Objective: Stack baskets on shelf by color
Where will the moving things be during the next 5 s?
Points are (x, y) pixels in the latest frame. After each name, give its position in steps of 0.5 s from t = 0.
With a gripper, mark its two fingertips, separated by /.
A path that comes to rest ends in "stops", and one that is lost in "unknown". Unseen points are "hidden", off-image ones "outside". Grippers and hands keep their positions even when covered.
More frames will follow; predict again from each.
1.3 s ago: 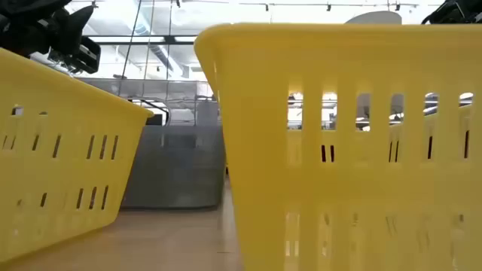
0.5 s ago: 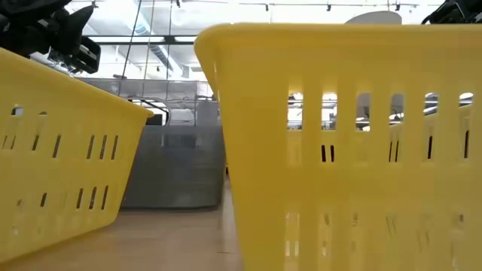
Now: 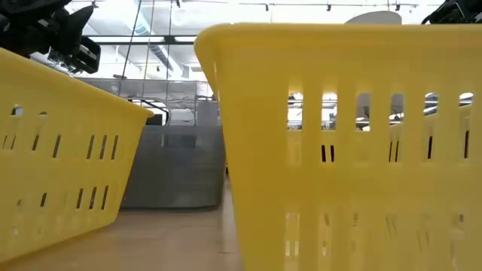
robot's right gripper: (393, 43)/(387, 50) (393, 42)/(387, 49) (393, 43)/(387, 49) (393, 43)/(387, 50) (393, 43)/(387, 49) (394, 20)/(388, 28) (404, 23)/(396, 34) (425, 14)/(413, 30) (397, 34)/(386, 48) (478, 72)/(463, 88) outside

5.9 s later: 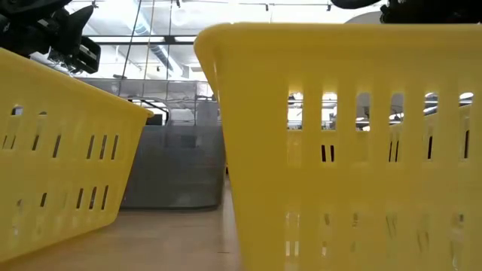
black slotted basket: hidden hidden hidden (456, 44) (410, 60) (390, 88) (388, 120) (423, 150) (441, 164) stops
robot's right gripper: outside outside outside outside (387, 70)/(388, 70) (374, 107)/(375, 107) (375, 137)/(375, 137) (414, 161)/(416, 160) (470, 144)/(464, 143) (415, 85)/(411, 97) outside/(269, 6)

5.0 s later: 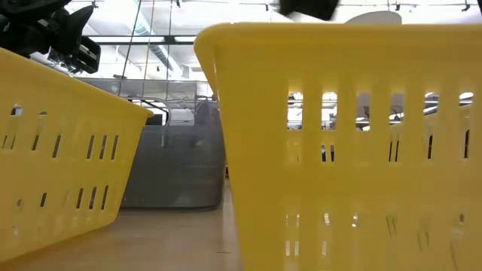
yellow slotted basket: (369, 154) (369, 154) (369, 154) (364, 155) (361, 125) (334, 50) (281, 47) (264, 87) (264, 106) (266, 115) (274, 120)
robot's right gripper: outside/(277, 17) outside outside/(357, 82) outside/(409, 217) outside/(478, 238) (373, 9)/(372, 10) (284, 59)/(284, 60) (283, 110)/(283, 110) (274, 124)/(274, 124) (279, 137)/(279, 137) (280, 132)/(280, 132)

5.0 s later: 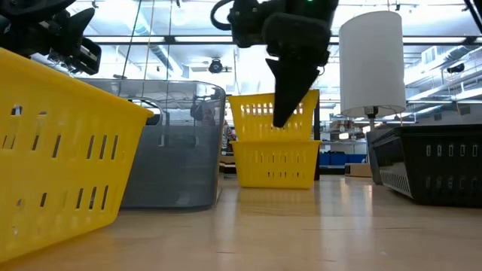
yellow slotted basket: (274, 120) (278, 129) (279, 157) stops
translucent gray bin: (413, 156) (413, 156) (413, 156) (413, 156) (413, 156) (413, 156) (413, 156) (413, 156) (395, 122) (345, 75) (285, 43)
robot's right gripper: (281, 133)/(281, 133) (284, 139)/(285, 139) (274, 110)/(277, 112) (311, 100)/(313, 104) (375, 105)/(374, 104) (409, 117)/(410, 117) (412, 148)/(412, 149) (411, 165)/(411, 165) (380, 121)/(380, 121) (334, 27)/(334, 27) outside

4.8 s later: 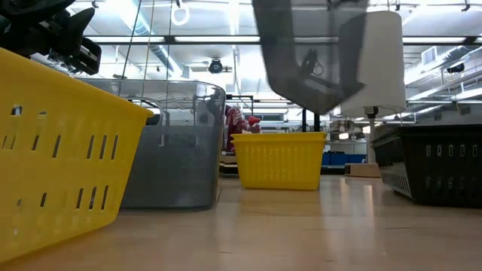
yellow slotted basket: (279, 157) (279, 157) (279, 157) (279, 157) (289, 158) (301, 158) (314, 158) stops
yellow slotted basket: (279, 165) (279, 165) (279, 165) (279, 165) (289, 165) (301, 165) (314, 165) stops
translucent gray bin: (151, 145) (151, 145) (151, 145) (153, 146) (170, 147) (191, 148) (212, 150) stops
translucent gray bin: (310, 47) (235, 37) (177, 43) (171, 70) (182, 89) (197, 105) (212, 122) stops
robot's left gripper: (91, 11)/outside (91, 12)/outside (91, 12)/outside (91, 12)/outside (91, 12)/outside (91, 12)/outside (91, 12)/outside (91, 12)/outside (91, 11)/outside (95, 15)/outside (110, 37)/(101, 21)
robot's right gripper: outside outside outside outside (183, 42)/(183, 42) (207, 74)/(207, 75) (204, 74)/(201, 89) (205, 36)/(196, 54) (226, 19)/(209, 35) outside outside

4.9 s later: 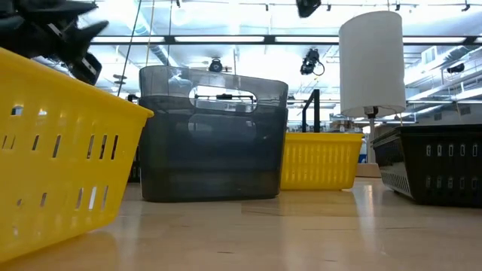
translucent gray bin: hidden hidden hidden hidden hidden hidden hidden (20, 89) (99, 64) (178, 39) (194, 48)
robot's left gripper: (108, 26)/(97, 10) (99, 51)/(92, 37) outside outside outside outside outside outside outside outside (221, 12)/(222, 11)
robot's right gripper: outside outside outside outside outside/(268, 3) outside outside outside outside/(272, 10) (301, 3)/(295, 16) (321, 2)/(316, 15)

